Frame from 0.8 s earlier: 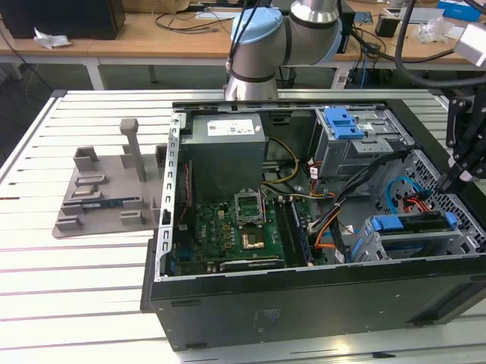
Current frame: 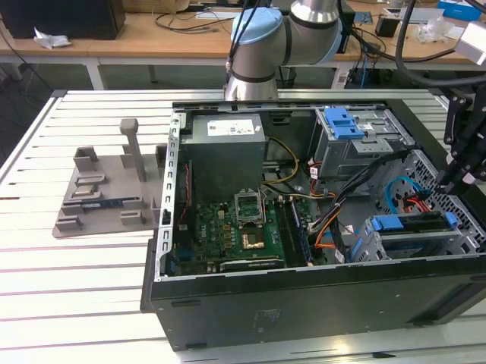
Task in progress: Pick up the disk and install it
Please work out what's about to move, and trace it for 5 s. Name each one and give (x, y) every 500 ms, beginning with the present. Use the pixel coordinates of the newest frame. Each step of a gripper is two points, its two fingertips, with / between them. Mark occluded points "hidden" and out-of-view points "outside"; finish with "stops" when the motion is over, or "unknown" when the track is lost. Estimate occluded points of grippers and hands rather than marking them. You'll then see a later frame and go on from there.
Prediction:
black robot gripper: (436, 187)/(445, 193) (432, 185)/(442, 193) (429, 184)/(439, 193) (419, 189)/(428, 199) (410, 194)/(420, 204) (410, 195)/(418, 203) (410, 200)/(417, 208) (411, 208)/(417, 215) stops

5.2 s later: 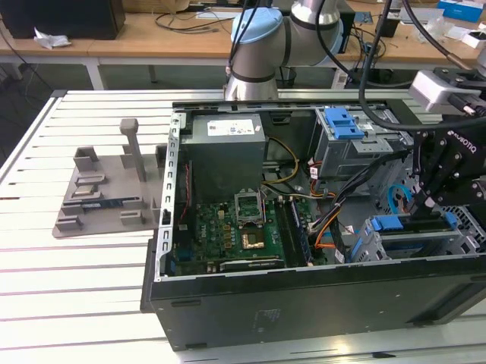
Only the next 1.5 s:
black robot gripper: (409, 211)/(414, 218) (411, 208)/(416, 216) (416, 201)/(423, 208) (425, 186)/(434, 194)

